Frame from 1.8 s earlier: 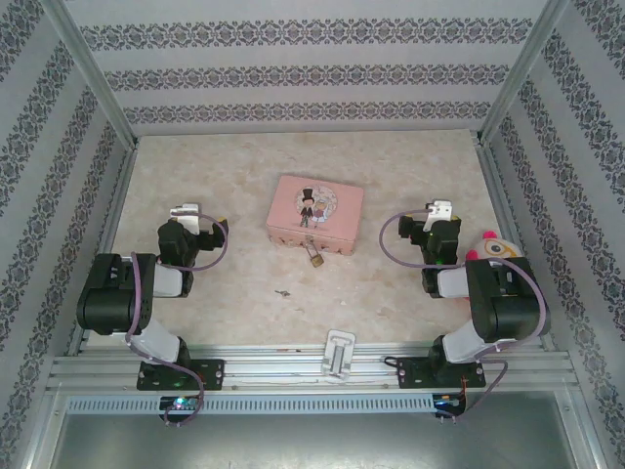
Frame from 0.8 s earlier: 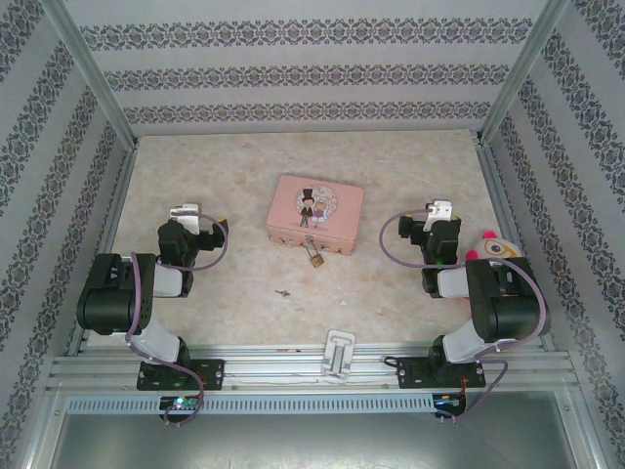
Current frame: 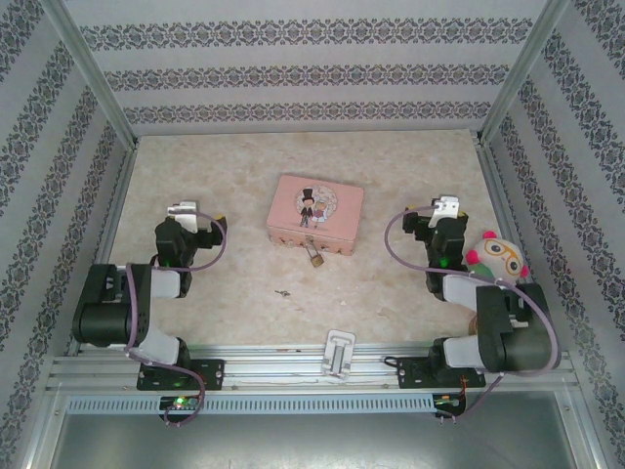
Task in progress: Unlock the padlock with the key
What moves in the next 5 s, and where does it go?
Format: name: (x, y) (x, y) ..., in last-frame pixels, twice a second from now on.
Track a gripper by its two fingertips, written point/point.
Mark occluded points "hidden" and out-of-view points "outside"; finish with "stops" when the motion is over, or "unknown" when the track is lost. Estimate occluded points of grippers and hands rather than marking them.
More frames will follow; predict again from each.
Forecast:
pink tin box: (315, 215) (315, 215) (315, 215) (314, 215) (299, 218) (283, 222) stops
brass padlock: (314, 256) (314, 256) (314, 256) (314, 256) (308, 256) (301, 257) (303, 259) hidden hidden hidden hidden
robot's left gripper: (187, 214)/(219, 216) (176, 192)/(209, 188) (224, 207)/(251, 202) (255, 209)/(276, 206) (265, 218)/(274, 217) (242, 240)/(253, 238) (241, 239)/(259, 235) (224, 236)/(252, 228) (209, 249)/(240, 237) (202, 255)/(233, 241) (202, 260)/(232, 245)
robot's right gripper: (415, 207)/(450, 211) (414, 203)/(449, 212) (376, 228)/(403, 239) (354, 229)/(374, 237) (344, 223)/(352, 226) (321, 217)/(329, 218) (325, 218)/(340, 218) (303, 268)/(315, 264) (284, 298)/(293, 294) (278, 294)/(287, 289) (278, 297)/(286, 292)

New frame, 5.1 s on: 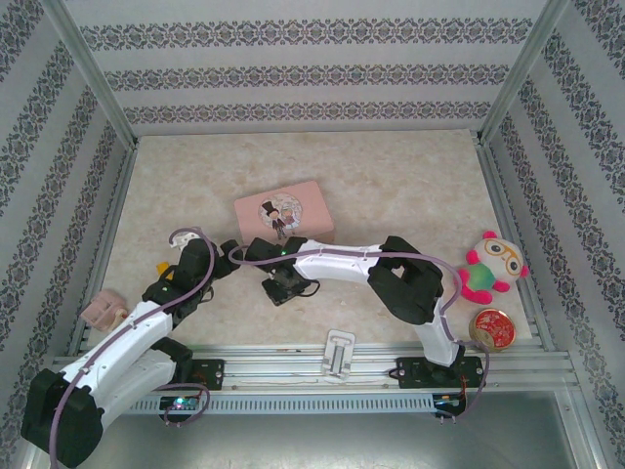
robot's left gripper: (202, 262)/(233, 248) (203, 263)/(233, 248) (203, 262)/(233, 247) (204, 260)/(234, 245) (205, 257)/(235, 242) (205, 257)/(235, 243) (205, 257)/(235, 243) (211, 254)/(241, 240) (216, 245)/(245, 234) (231, 228)/(259, 229) (248, 223)/(269, 241)
robot's right gripper: (280, 298)/(288, 293) (283, 299)/(291, 295) (284, 303)/(294, 298) (286, 304)/(295, 300) (283, 300)/(292, 296) (289, 306)/(298, 301) (292, 304)/(297, 302) (296, 300)/(297, 300) (296, 290)/(297, 290) (301, 264)/(301, 264) (307, 242)/(307, 242)

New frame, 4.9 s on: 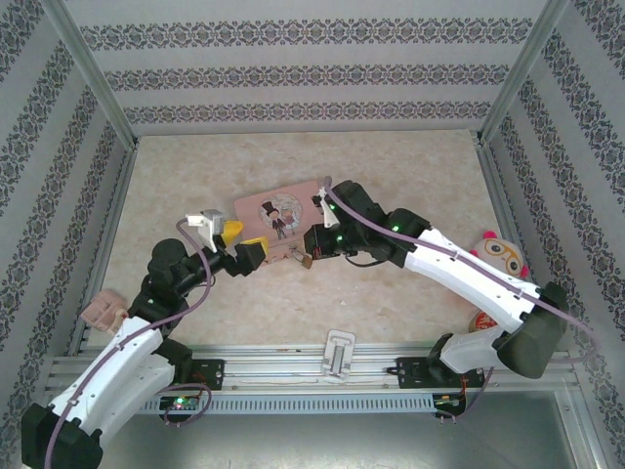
small metal key: hidden hidden hidden (299, 235) (300, 235) (301, 235) (299, 241) (292, 254) (289, 258) stops
robot's left gripper: (243, 225)/(267, 239) (269, 232)/(283, 253) (291, 237)/(301, 253) (297, 234)/(303, 244) (301, 236)/(302, 237) (300, 239)/(300, 239) (299, 243)/(299, 243) (287, 260)/(287, 260) (285, 263)/(285, 264) stops
robot's right gripper: (306, 245)/(306, 245) (303, 238)/(303, 238) (298, 233)/(299, 233) (298, 234)/(298, 234) (298, 234)/(298, 234) (301, 231)/(307, 232) (330, 232)/(337, 230) (305, 254)/(308, 251) (294, 258)/(296, 255) (289, 257)/(291, 254) (289, 257)/(291, 254)

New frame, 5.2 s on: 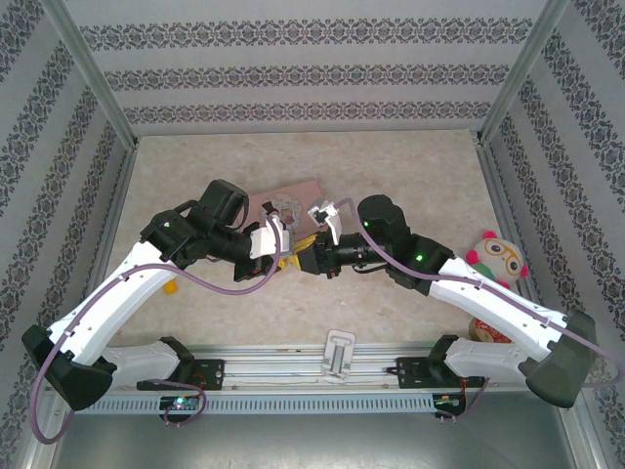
small metal key: (288, 259) (288, 259) (288, 259) (287, 259) (299, 245) (308, 234) (310, 220) (306, 217) (303, 220) (300, 224) (298, 229)
robot's left gripper: (286, 266)/(286, 266) (286, 266)/(286, 266) (286, 266)/(286, 266) (285, 266)/(285, 267) (284, 243)/(287, 269) (281, 218)/(301, 245) (290, 205)/(301, 213) (298, 207)/(303, 213) (301, 209)/(301, 209) (299, 214)/(299, 214) (295, 224)/(295, 224)
robot's right gripper: (289, 258)/(291, 254) (289, 258)/(291, 254) (289, 256)/(290, 255) (288, 257)/(288, 257) (301, 248)/(301, 248) (312, 227)/(312, 227) (312, 213)/(312, 213) (308, 210)/(308, 210) (306, 210)/(306, 210) (311, 215)/(311, 213) (313, 224)/(314, 221)

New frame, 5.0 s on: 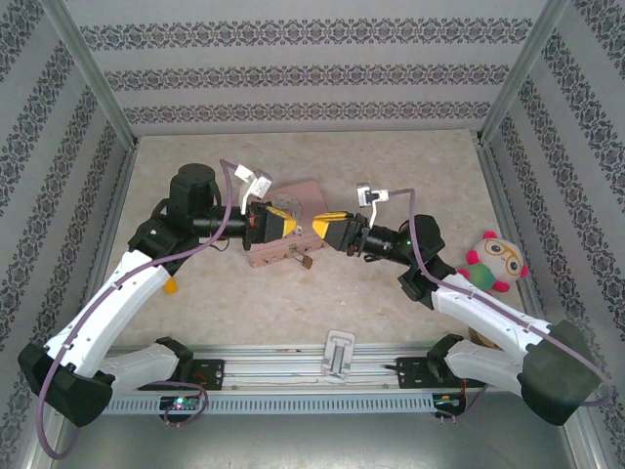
small metal key: (298, 229) (297, 229) (297, 229) (298, 229) (298, 230) (298, 230) (305, 230) (323, 232) (341, 239) (358, 246) (366, 248)
robot's left gripper: (295, 224)/(295, 224) (294, 223)/(294, 223) (294, 224)/(294, 224) (296, 224)/(296, 225) (296, 225)/(296, 225) (297, 224)/(297, 224) (296, 222)/(298, 224) (260, 211)/(287, 215) (267, 256)/(301, 253) (269, 260)/(303, 253) (277, 260)/(311, 253)
robot's right gripper: (313, 224)/(314, 221) (300, 230)/(302, 226) (301, 231)/(302, 228) (300, 232)/(301, 229) (298, 233)/(299, 231) (298, 233)/(299, 231) (303, 233)/(303, 233) (333, 238)/(333, 238) (356, 255)/(356, 255) (366, 253)/(366, 253) (370, 251)/(370, 251)

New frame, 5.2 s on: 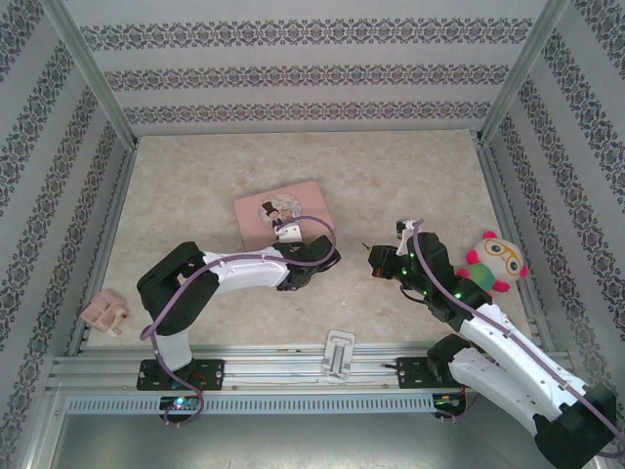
small metal key: (367, 247) (368, 249) (368, 250) (368, 250) (368, 250) (367, 250) (366, 252) (362, 264) (353, 273) (344, 275) (336, 277)
robot's left gripper: (275, 261)/(308, 254) (261, 266)/(292, 260) (260, 263)/(292, 258) (282, 267)/(306, 264) (288, 264)/(305, 262) (288, 264)/(303, 263) (291, 264)/(300, 263) (296, 264)/(304, 262) (301, 262)/(310, 259) (307, 260)/(315, 257) (309, 259)/(316, 256)
robot's right gripper: (370, 251)/(370, 251) (371, 254)/(371, 254) (371, 253)/(371, 253) (371, 253)/(371, 253) (370, 253)/(370, 254) (369, 253)/(370, 253) (369, 253)/(370, 253) (363, 271)/(363, 271) (354, 278)/(354, 278) (345, 280)/(345, 280) (338, 279)/(338, 279)

